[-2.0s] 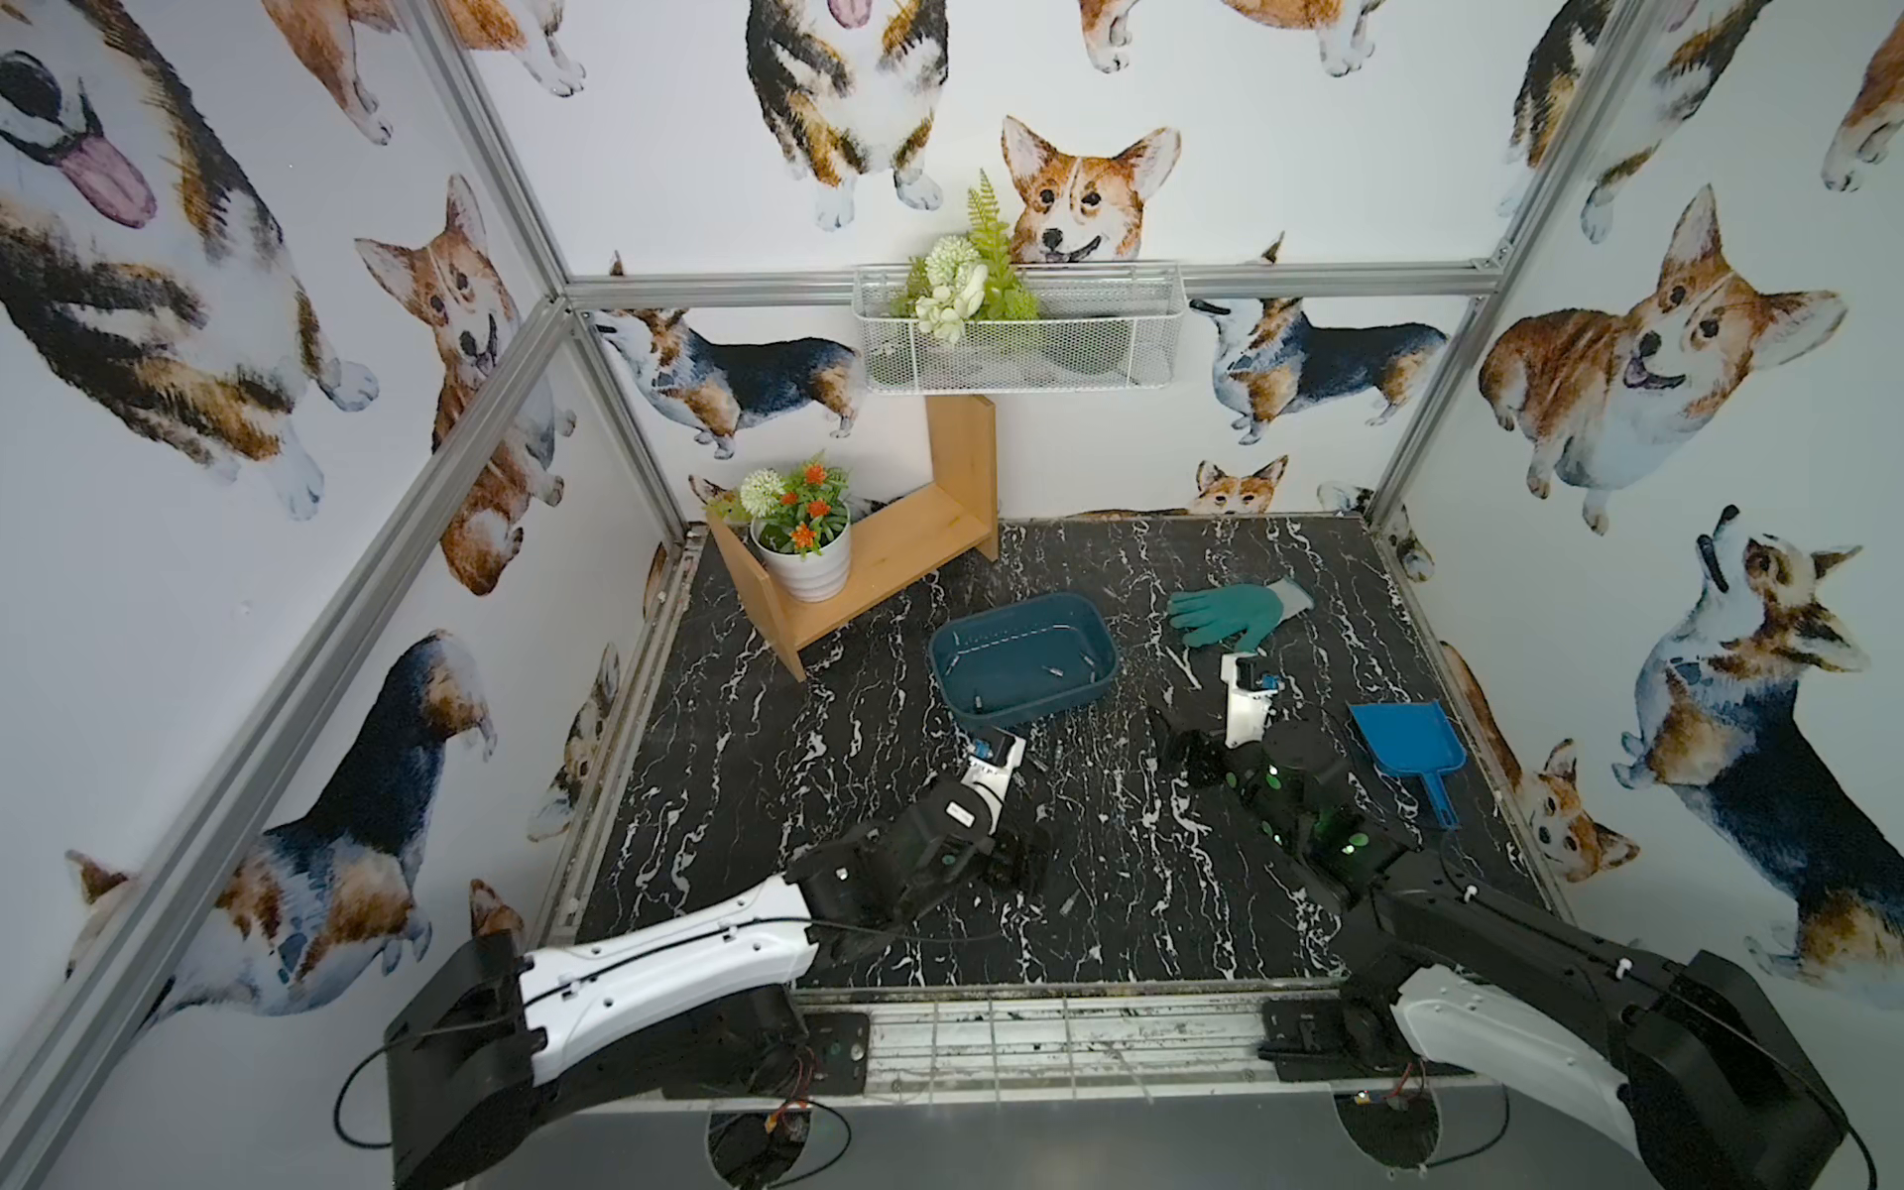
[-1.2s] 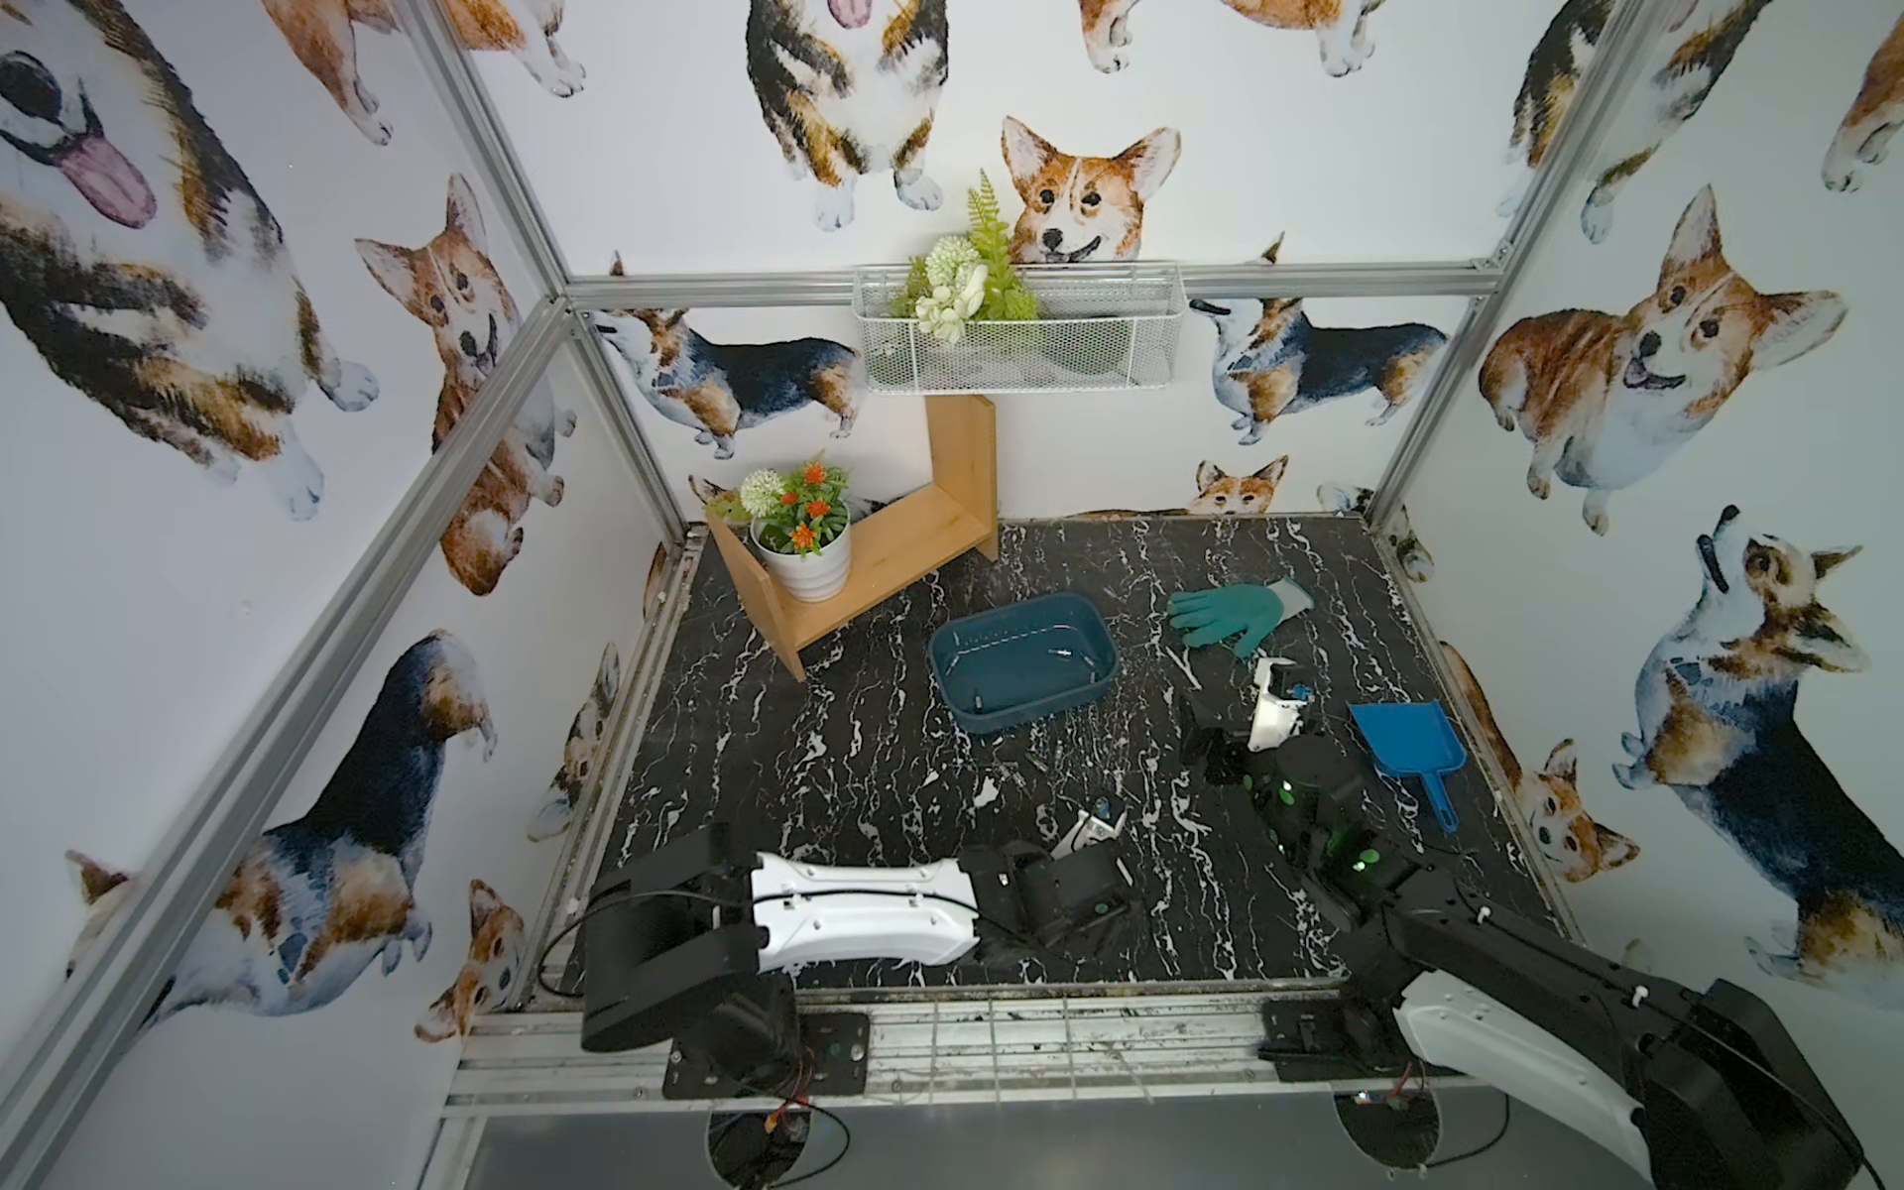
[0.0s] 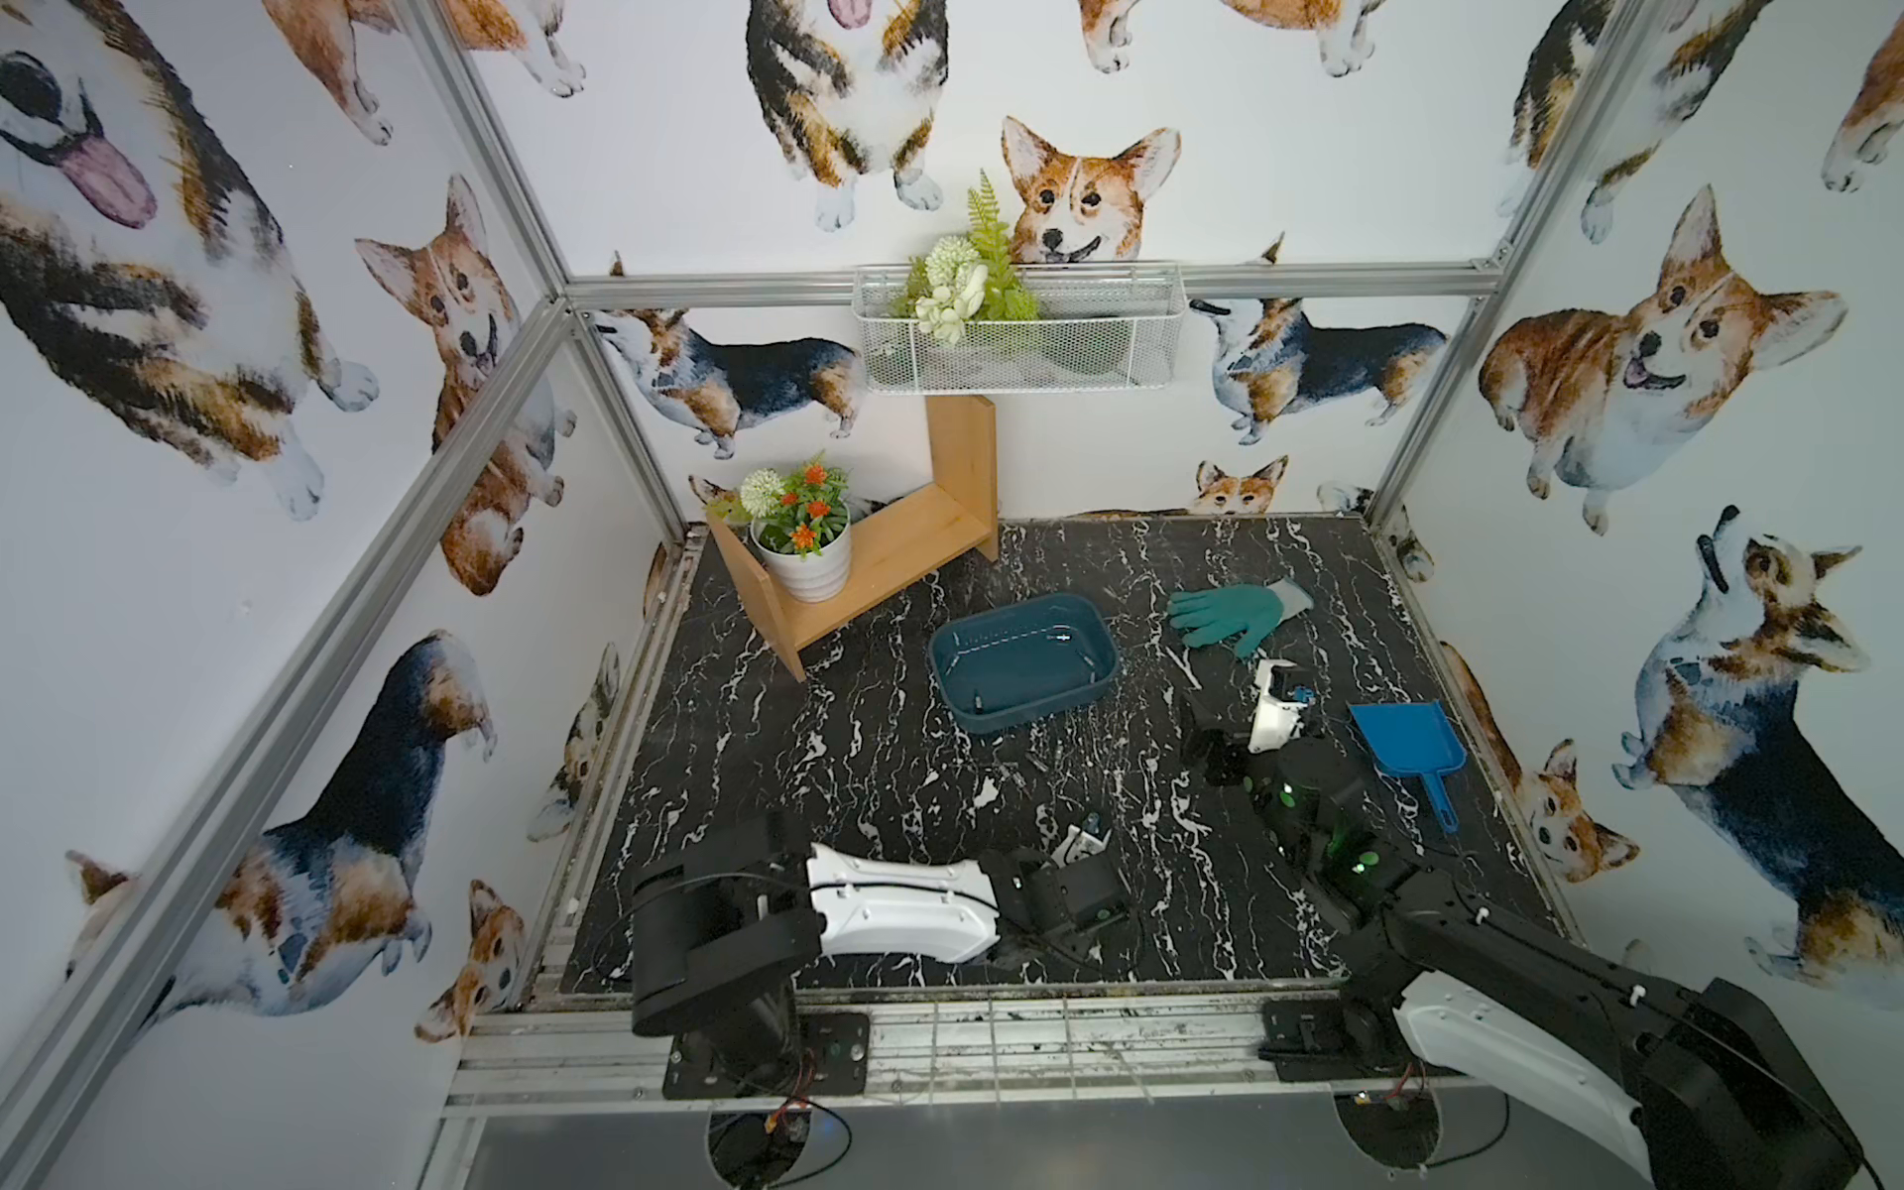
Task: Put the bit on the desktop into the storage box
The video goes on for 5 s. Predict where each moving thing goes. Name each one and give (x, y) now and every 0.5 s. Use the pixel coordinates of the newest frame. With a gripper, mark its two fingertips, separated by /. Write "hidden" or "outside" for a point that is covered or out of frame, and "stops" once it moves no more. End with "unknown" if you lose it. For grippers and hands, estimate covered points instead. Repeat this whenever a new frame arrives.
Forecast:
left gripper: (1125, 937)/(1116, 949) (1125, 937)/(1119, 946) (1101, 878)/(1095, 887) (1043, 780)/(1037, 787) (1007, 693)/(1001, 698) (1000, 657)/(994, 685) (975, 699)/(966, 731) (922, 764)/(913, 794) stops
right gripper: (1184, 765)/(1193, 732) (1184, 765)/(1193, 732) (1184, 765)/(1193, 732) (1184, 765)/(1193, 732) (1181, 765)/(1190, 732) (1167, 756)/(1176, 724) (1113, 750)/(1119, 717) (1064, 771)/(1063, 739) (1050, 779)/(1047, 753) (1057, 788)/(1048, 770) (1058, 788)/(1052, 777)

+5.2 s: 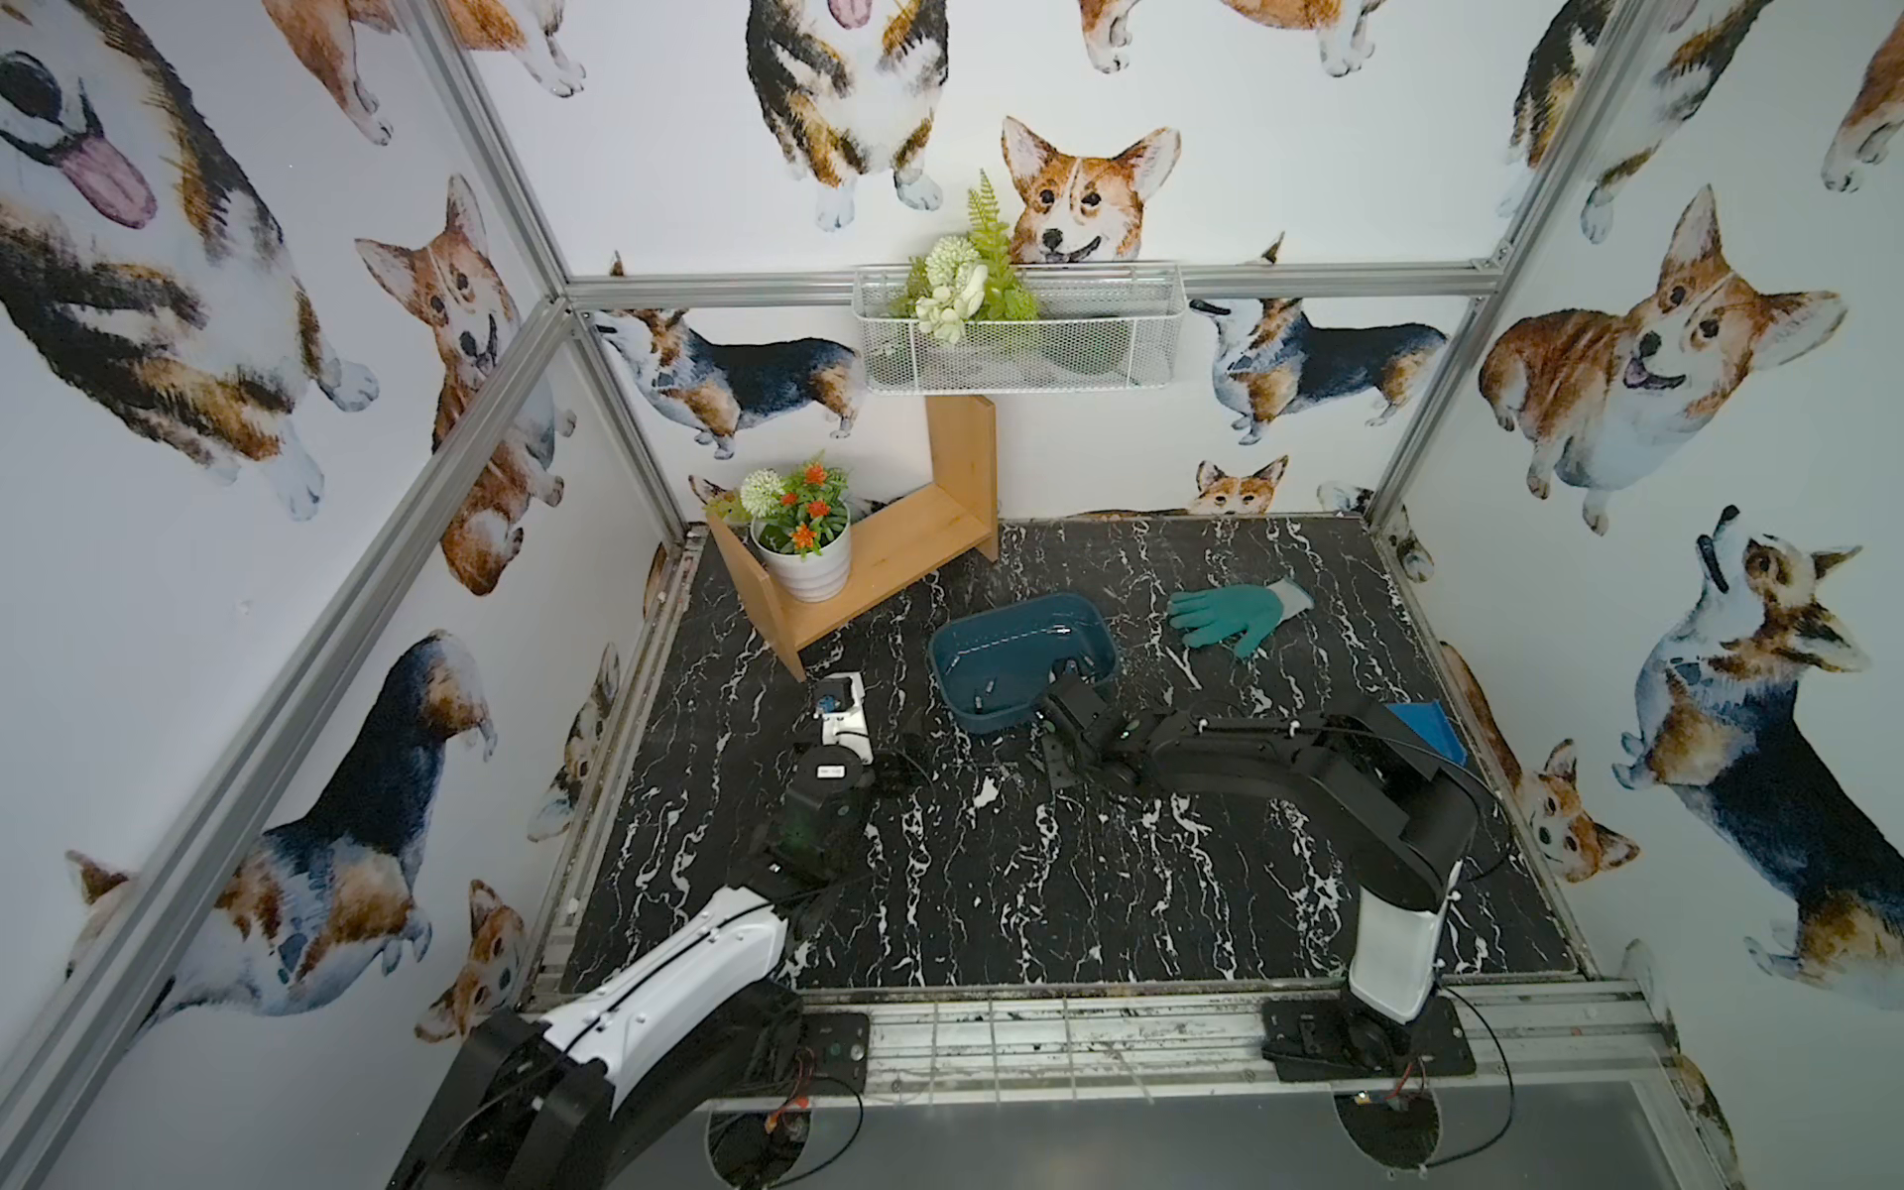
small silver bit: (1059, 785) hidden hidden hidden hidden (1032, 687) hidden hidden hidden hidden (1032, 687)
right gripper: (1059, 788)/(1053, 779) (1058, 768)/(1053, 759) (1056, 740)/(1053, 731) (1040, 689)/(1035, 675) (1035, 685)/(1027, 656) (1049, 743)/(1043, 716) (1036, 780)/(1027, 757) (1041, 786)/(1031, 769) (1041, 788)/(1035, 779) (1041, 788)/(1035, 779) (1048, 771)/(1042, 762)

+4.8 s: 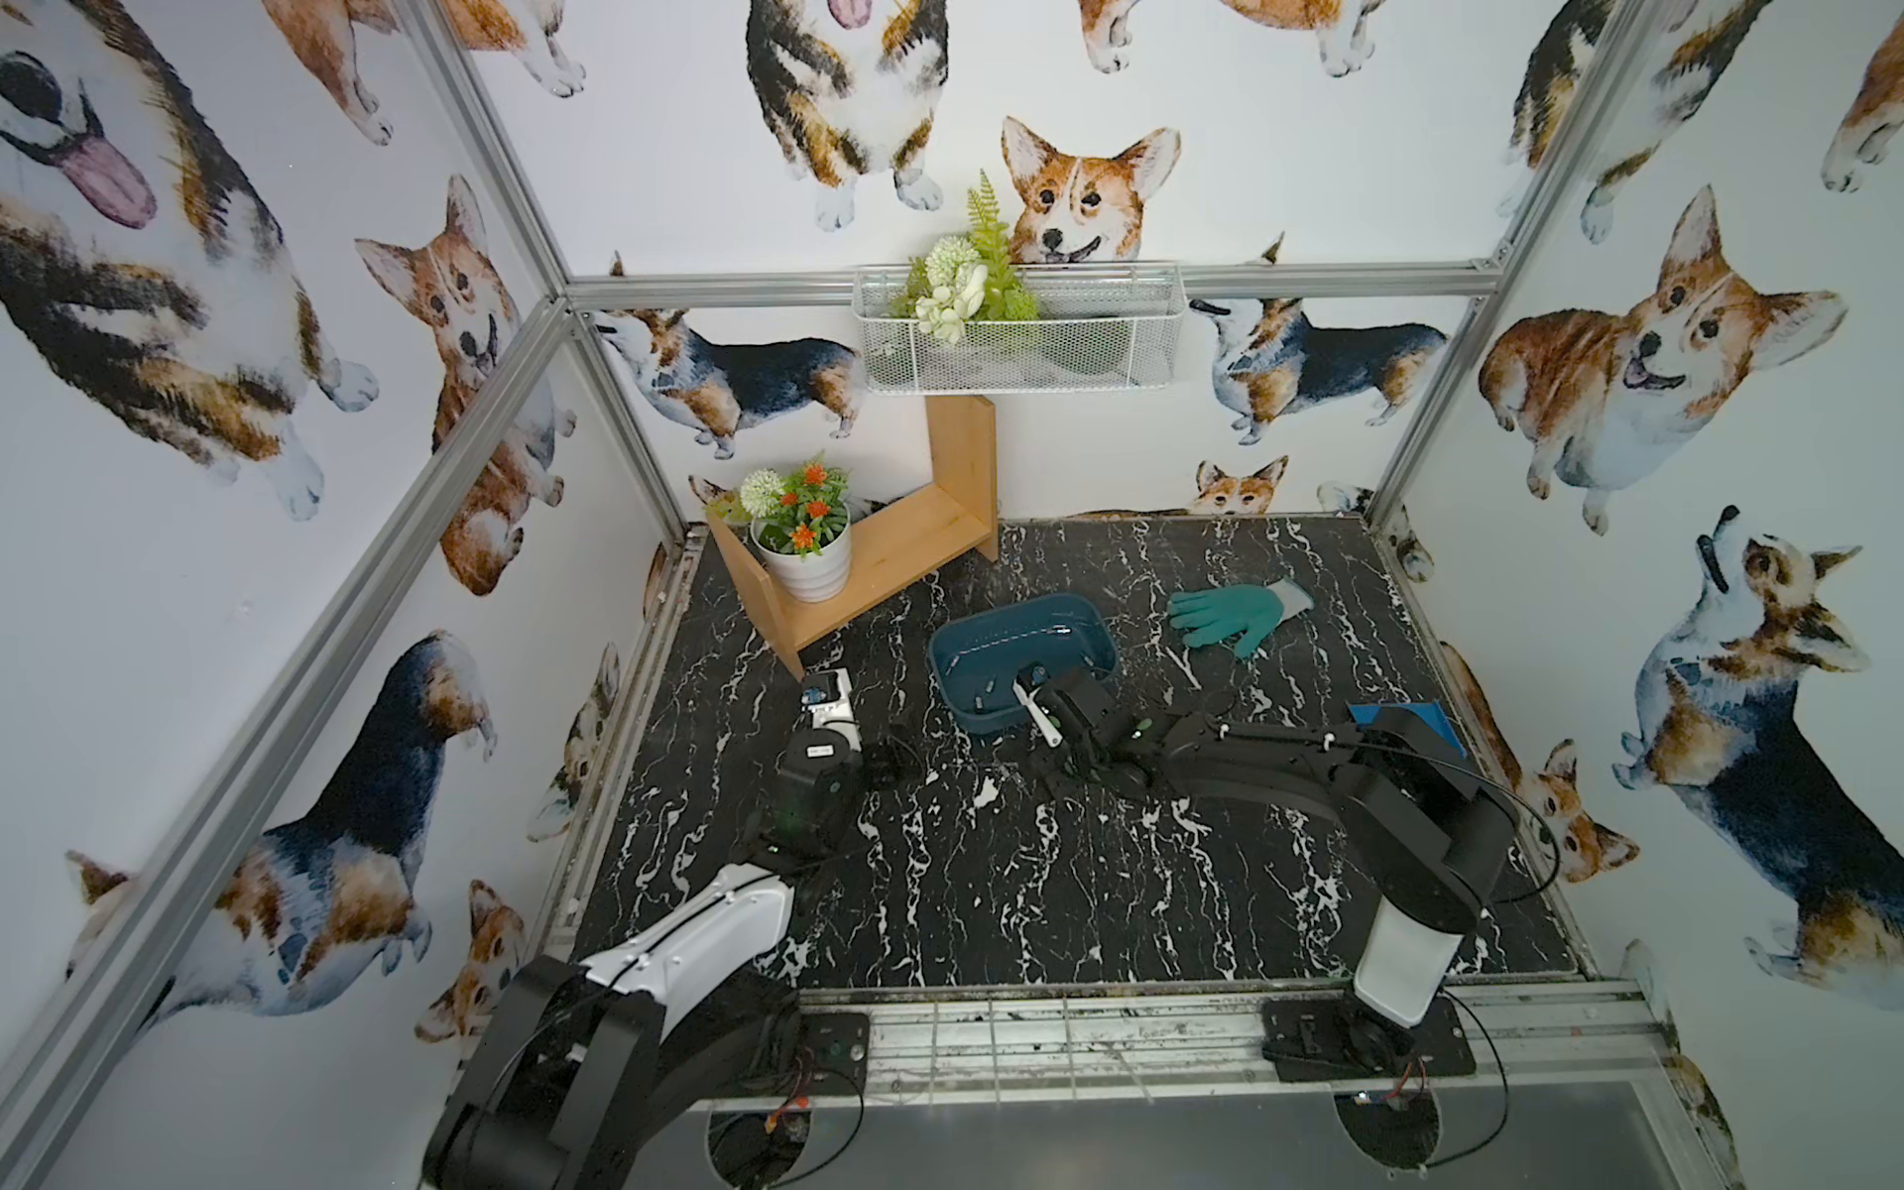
left gripper: (913, 747)/(907, 776) (913, 747)/(907, 776) (913, 747)/(907, 776) (919, 748)/(913, 778) (947, 753)/(939, 784) (991, 768)/(979, 800) (1025, 778)/(1011, 808) (1036, 782)/(1019, 807) (1034, 801)/(1018, 818) (1023, 816)/(1013, 826) (1021, 818)/(1015, 826)
right gripper: (1044, 782)/(1038, 773) (1053, 738)/(1048, 729) (1047, 695)/(1042, 680) (1040, 689)/(1033, 661) (1095, 725)/(1094, 694) (1145, 747)/(1151, 714) (1171, 747)/(1180, 714) stops

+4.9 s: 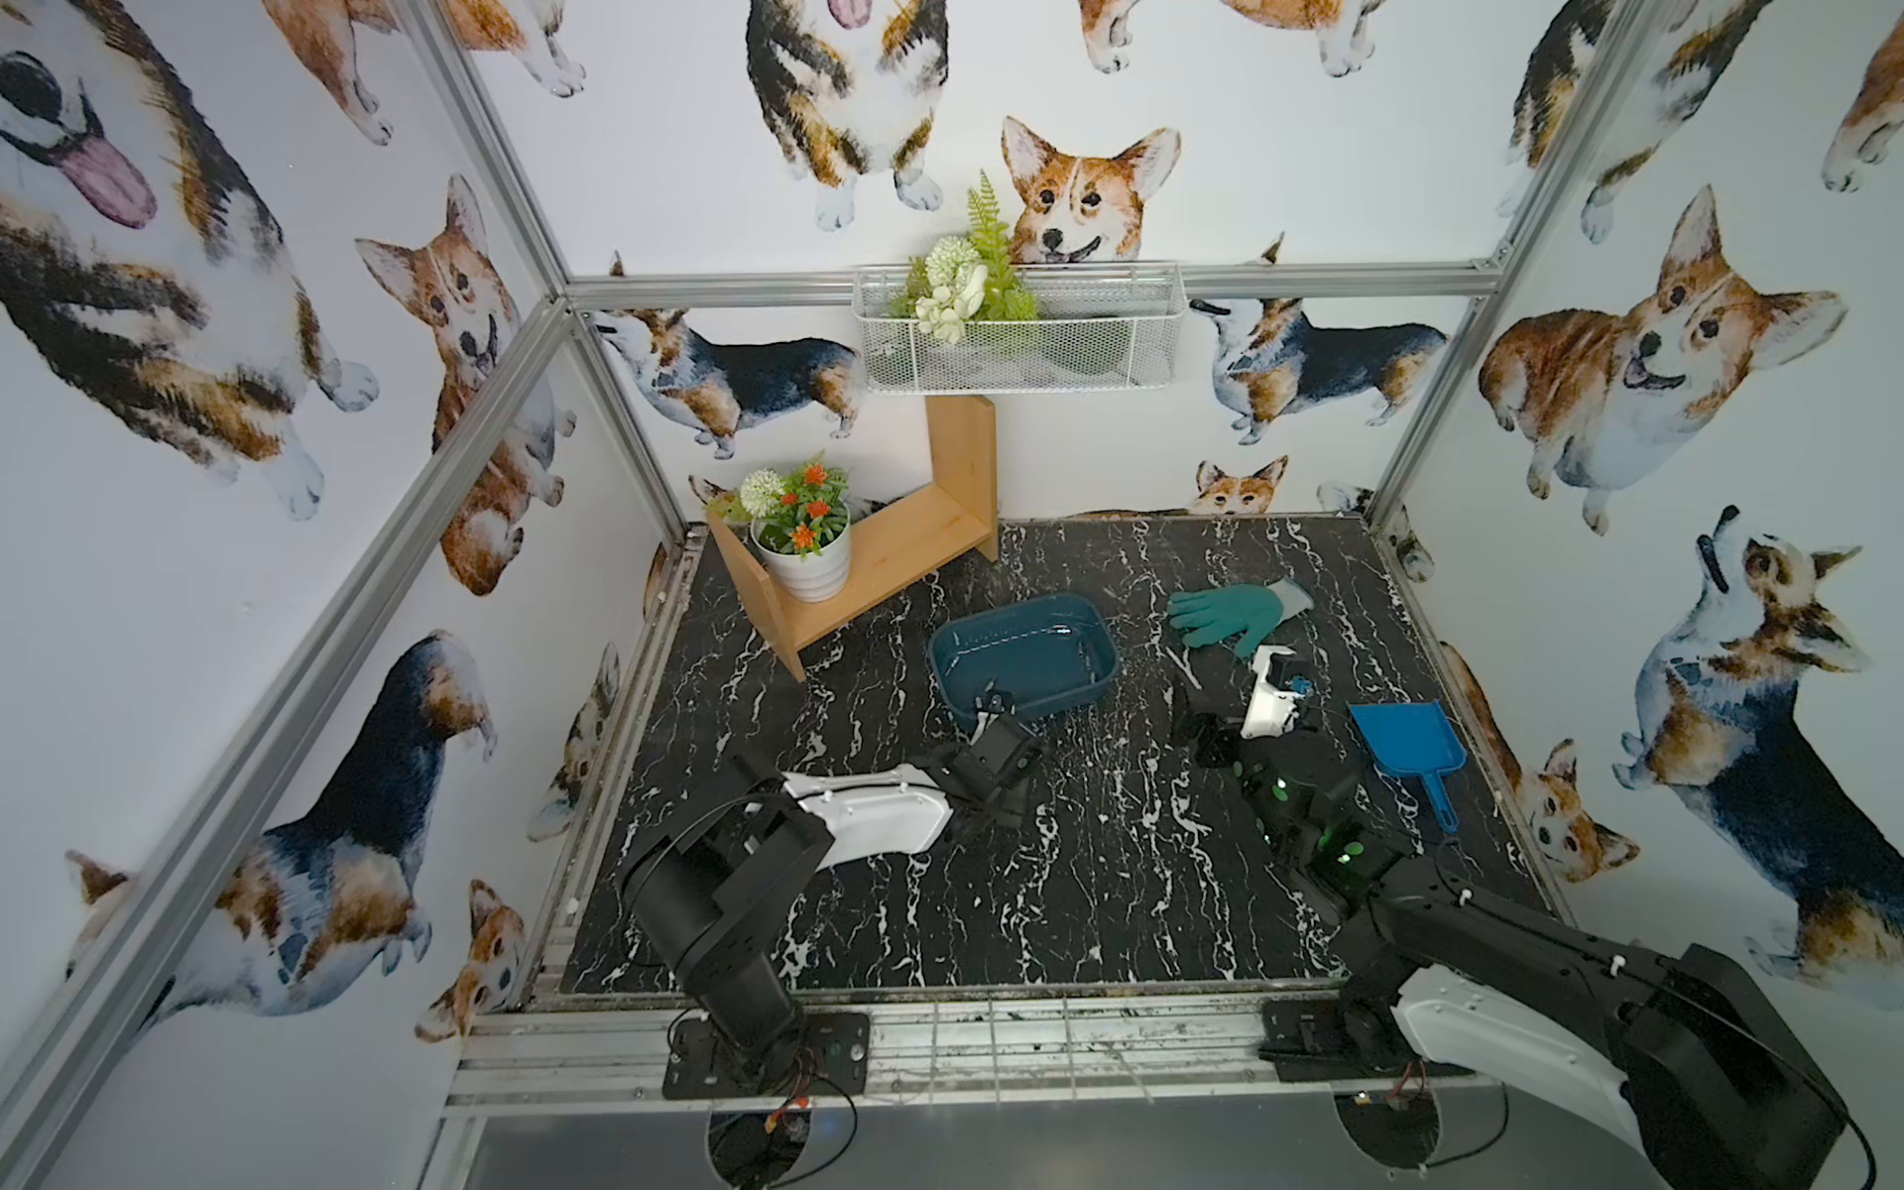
left gripper: (1020, 818)/(1014, 827) (1023, 815)/(1017, 824) (1020, 789)/(1014, 798) (1013, 752)/(1007, 761) (990, 685)/(984, 707) (972, 650)/(966, 681) (943, 706)/(934, 738) (901, 767)/(895, 797) stops
right gripper: (1175, 747)/(1184, 714) (1175, 747)/(1184, 714) (1175, 747)/(1184, 714) (1175, 747)/(1184, 714) (1175, 747)/(1184, 714) (1170, 747)/(1179, 714) (1140, 746)/(1148, 714) (1057, 767)/(1059, 735) (1016, 789)/(1012, 760) (1001, 804)/(994, 781) (1004, 809)/(997, 794)

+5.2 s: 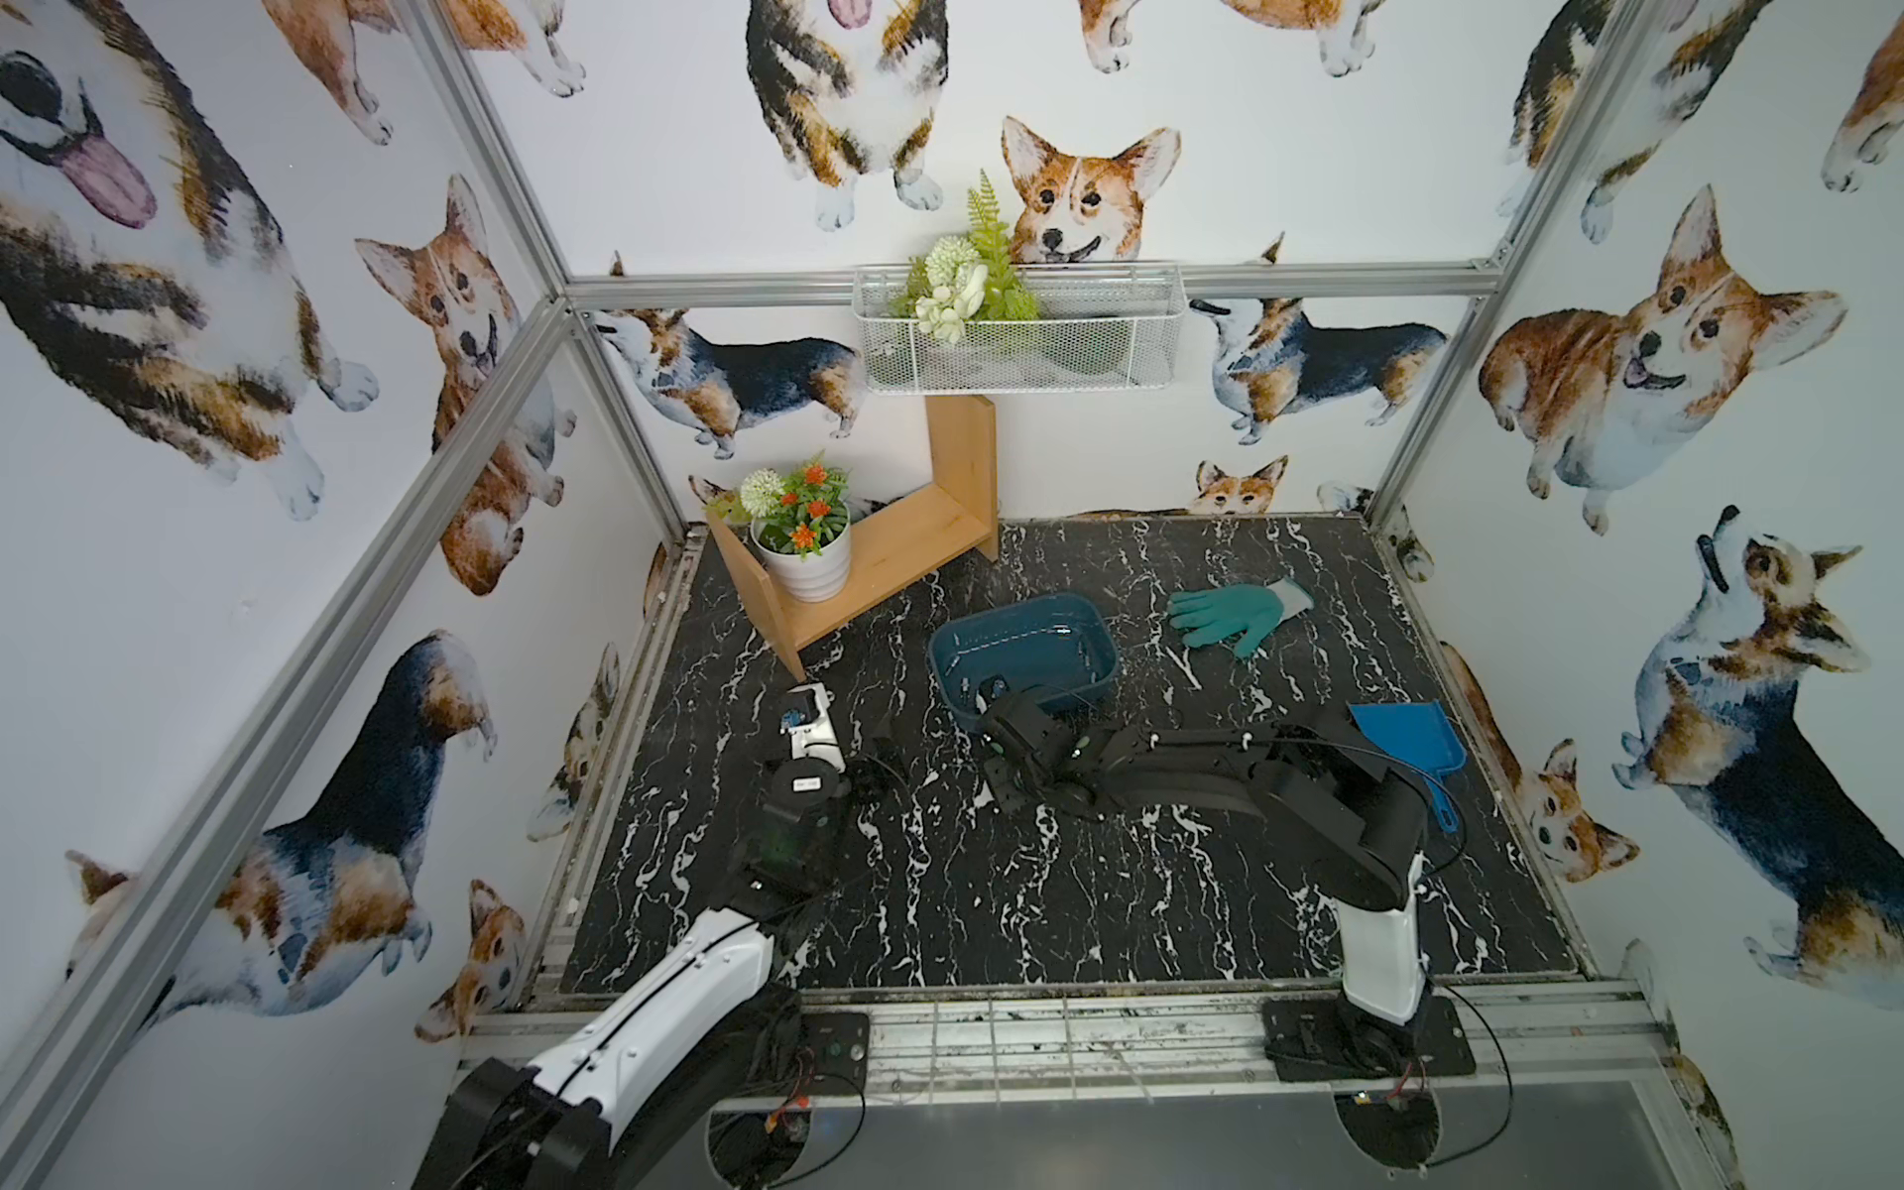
left gripper: (898, 765)/(893, 794) (898, 765)/(893, 794) (898, 765)/(893, 794) (900, 765)/(894, 794) (901, 765)/(895, 794) (901, 766)/(895, 796) (898, 771)/(893, 800) (887, 773)/(878, 803) (866, 755)/(863, 784) (848, 730)/(848, 757) (852, 717)/(852, 746)
right gripper: (1006, 809)/(1000, 797) (1006, 809)/(1000, 800) (1018, 795)/(1012, 786) (1045, 737)/(1041, 728) (1045, 693)/(1040, 676) (1046, 689)/(1041, 659) (1089, 702)/(1092, 669) (1175, 762)/(1184, 729) (1227, 758)/(1236, 725) (1253, 771)/(1261, 738) (1255, 773)/(1260, 740)

